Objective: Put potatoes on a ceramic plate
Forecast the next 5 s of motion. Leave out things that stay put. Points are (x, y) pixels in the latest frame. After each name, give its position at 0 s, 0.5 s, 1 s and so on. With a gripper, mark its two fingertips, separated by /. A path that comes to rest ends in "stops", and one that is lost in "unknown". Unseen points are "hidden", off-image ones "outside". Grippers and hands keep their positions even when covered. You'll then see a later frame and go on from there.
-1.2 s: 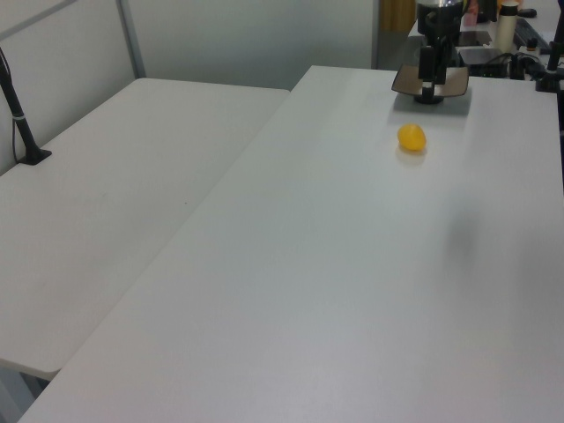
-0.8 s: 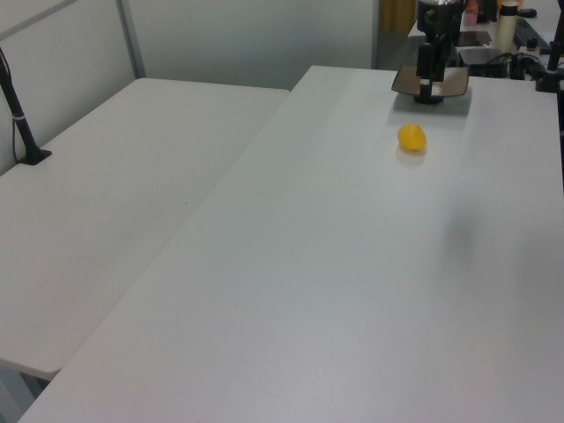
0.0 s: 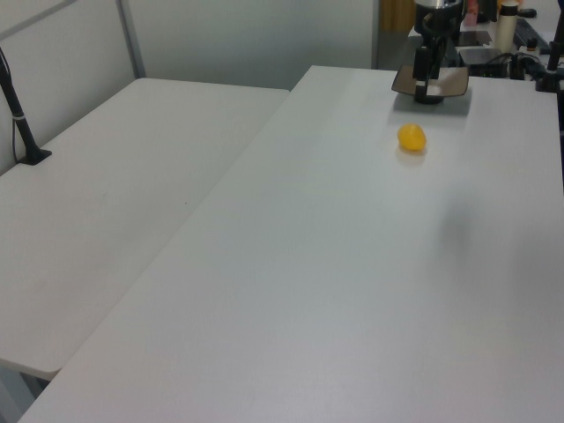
yellow potato: (412, 137) (412, 137) (412, 137) (412, 137) (412, 137) (412, 137) (412, 137) (414, 137) (413, 124) (413, 98) (418, 79)
gripper: (433, 80)/(421, 96) (437, 88)/(426, 105) (438, 81)/(420, 96) (441, 75)/(414, 84) (438, 85)/(406, 87) (434, 108)/(402, 108) (435, 124)/(403, 128) (433, 135)/(402, 139) (425, 133)/(403, 136) (419, 95)/(397, 96) (427, 80)/(405, 79)

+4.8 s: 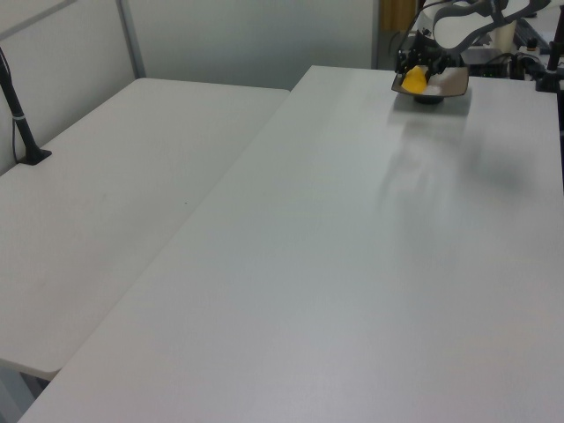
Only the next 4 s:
yellow potato: (415, 80) (422, 78) (424, 78) (429, 81) stops
gripper: (424, 83)/(402, 83) (432, 81)/(410, 80) (435, 81)/(406, 80) (430, 76)/(400, 74) (431, 71)/(400, 76) (439, 78)/(413, 92) (456, 81)/(435, 99) (458, 74)/(441, 94) (442, 87)/(426, 107)

